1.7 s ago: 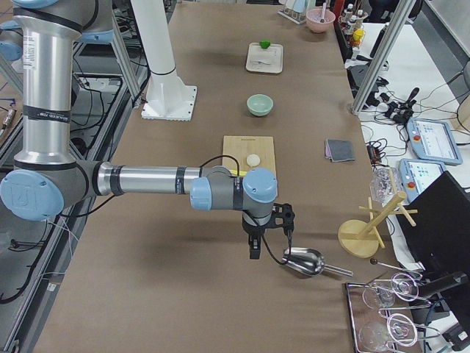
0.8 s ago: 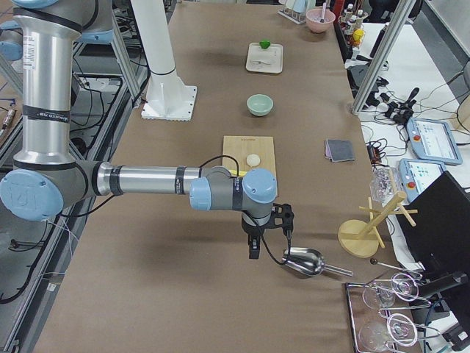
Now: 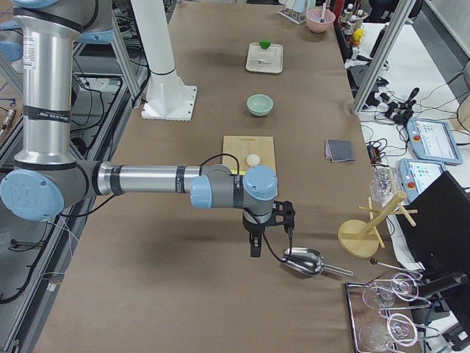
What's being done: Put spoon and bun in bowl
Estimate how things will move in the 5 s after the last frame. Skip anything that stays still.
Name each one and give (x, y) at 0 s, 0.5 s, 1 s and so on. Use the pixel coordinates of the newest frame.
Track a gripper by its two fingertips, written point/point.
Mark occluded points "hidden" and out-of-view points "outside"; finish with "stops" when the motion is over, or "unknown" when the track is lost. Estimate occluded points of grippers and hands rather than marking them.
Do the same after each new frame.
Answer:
robot's left gripper: outside outside outside outside (268, 2)/(268, 7) (272, 15)/(275, 19) (267, 36)/(269, 42) (261, 50)/(261, 58) (260, 55)/(259, 63) stops
robot's right gripper: (253, 227)/(254, 252) (254, 226)/(255, 252) (254, 226)/(255, 251) (255, 224)/(256, 249) (259, 218)/(260, 242) (259, 216)/(261, 240) (262, 214)/(264, 238) (264, 212)/(268, 235) (267, 211)/(269, 235) (268, 208)/(270, 232) (268, 207)/(270, 231)

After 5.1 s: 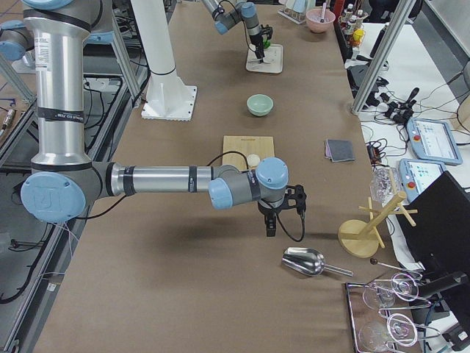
white bun: (253, 160) hidden hidden hidden (253, 160) (253, 160) (254, 159) (257, 151) (261, 142) (263, 135) (265, 129)
white spoon: (261, 62) (262, 59) (263, 56) (264, 55) (264, 61) (260, 66) (256, 72) (251, 75) (246, 79) hidden hidden
robot's left gripper: (260, 59)/(259, 64) (259, 61)/(258, 65) (258, 59)/(258, 61) (264, 56)/(263, 57) (262, 64)/(262, 65) (257, 71)/(257, 73) (256, 73)/(256, 75) (256, 74)/(255, 75) (249, 82)/(248, 83) (247, 91)/(247, 93) (250, 96)/(250, 98)
robot's right gripper: (268, 207)/(270, 231) (268, 207)/(270, 231) (270, 203)/(272, 227) (269, 169)/(270, 190) (262, 148)/(263, 165) (251, 147)/(253, 163) (249, 151)/(251, 165) (252, 156)/(252, 161) (257, 143)/(257, 146) (261, 134)/(261, 137) (262, 130)/(262, 132)

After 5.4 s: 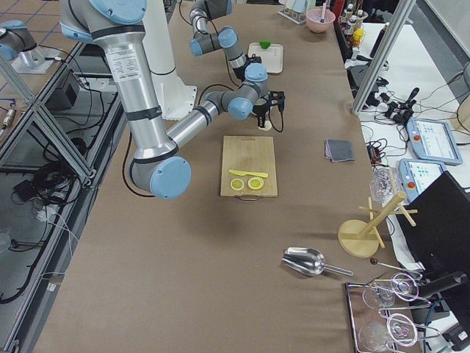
white bun: (265, 125) (265, 119) (266, 112) (267, 105) (264, 104) stops
robot's left gripper: (252, 97)/(252, 99) (256, 94)/(254, 99) (265, 78)/(262, 88) (279, 41)/(275, 50) (284, 16)/(280, 24) (284, 14)/(280, 21) (285, 14)/(281, 21) (284, 7)/(282, 15) outside outside outside
robot's right gripper: (262, 125)/(262, 127) (262, 119)/(262, 122) (263, 110)/(263, 112) (264, 103)/(264, 105) (258, 98)/(258, 100) (260, 88)/(259, 100) (262, 90)/(262, 103) (281, 119)/(284, 133) (289, 176)/(294, 196) (274, 225)/(277, 251) (271, 226)/(272, 253)

